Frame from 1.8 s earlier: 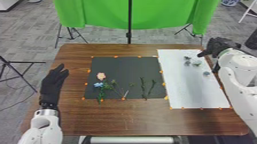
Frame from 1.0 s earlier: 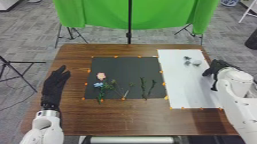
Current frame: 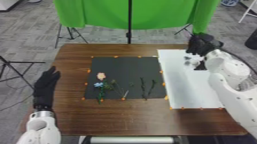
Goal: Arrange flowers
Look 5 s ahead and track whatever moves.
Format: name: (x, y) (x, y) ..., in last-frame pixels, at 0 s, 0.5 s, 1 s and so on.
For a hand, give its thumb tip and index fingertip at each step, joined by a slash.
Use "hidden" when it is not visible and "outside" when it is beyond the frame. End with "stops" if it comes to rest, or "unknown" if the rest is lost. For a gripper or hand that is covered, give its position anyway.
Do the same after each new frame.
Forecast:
left black-gloved robot hand: (59, 73)/(54, 67) (62, 73)/(57, 67) (65, 73)/(60, 67) (67, 72)/(62, 66) stops
right black-gloved robot hand: (192, 53)/(187, 52) (139, 65)/(134, 63) (107, 74)/(102, 72) (107, 80)/(102, 78) (108, 83)/(104, 80) (110, 84)/(106, 82) (111, 83)/(106, 81) (115, 76)/(107, 79) (120, 72)/(111, 74) (116, 80)/(108, 82) (112, 87)/(105, 89)

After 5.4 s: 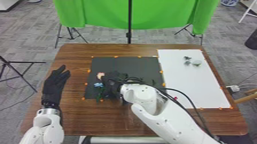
right black-gloved robot hand: (109, 94)/(103, 95) (109, 90)/(104, 89) (109, 85)/(104, 83) (122, 79)/(116, 78) (150, 69)/(142, 69) (177, 59)/(169, 60) (187, 58)/(179, 58) (186, 62)/(179, 62) (184, 66)/(179, 65) (156, 71)/(151, 71) (133, 77)/(127, 76)

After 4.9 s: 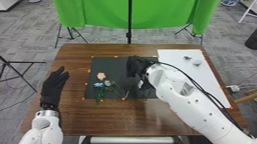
light blue rose head: (197, 63) (197, 63) (197, 63) hidden hidden (197, 63) (197, 63) hidden hidden (152, 68) (149, 73)
right black-gloved robot hand: (133, 76)/(128, 76) (130, 80)/(125, 80) (128, 82)/(123, 81) (134, 73)/(127, 72) (139, 63)/(131, 62) (186, 50)/(175, 51) (199, 60)/(189, 60) (197, 66)/(192, 66) (175, 63)/(170, 62) (158, 68)/(152, 69) (152, 74)/(146, 75)

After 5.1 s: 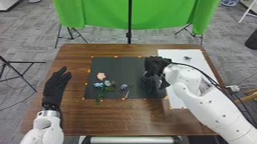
dark blue-grey flower head: (187, 58) (187, 58) (187, 58) (187, 58) hidden hidden hidden hidden hidden (156, 86) (156, 86)
left black-gloved robot hand: (70, 73)/(65, 67) (70, 73)/(66, 67) (70, 73)/(66, 67) (71, 73)/(66, 67) (71, 73)/(66, 66) (72, 72)/(67, 66) (72, 73)/(68, 66) (73, 73)/(68, 66) (73, 73)/(68, 66) (73, 73)/(68, 66) (77, 73)/(74, 66)
right black-gloved robot hand: (151, 75)/(145, 76) (163, 67)/(154, 68) (174, 59)/(164, 60) (185, 52)/(173, 52) (184, 56)/(175, 56) (184, 61)/(177, 61) (179, 69)/(174, 69) (168, 83)/(164, 83) (160, 88)/(155, 89) (161, 89)/(152, 89) (178, 74)/(171, 63)

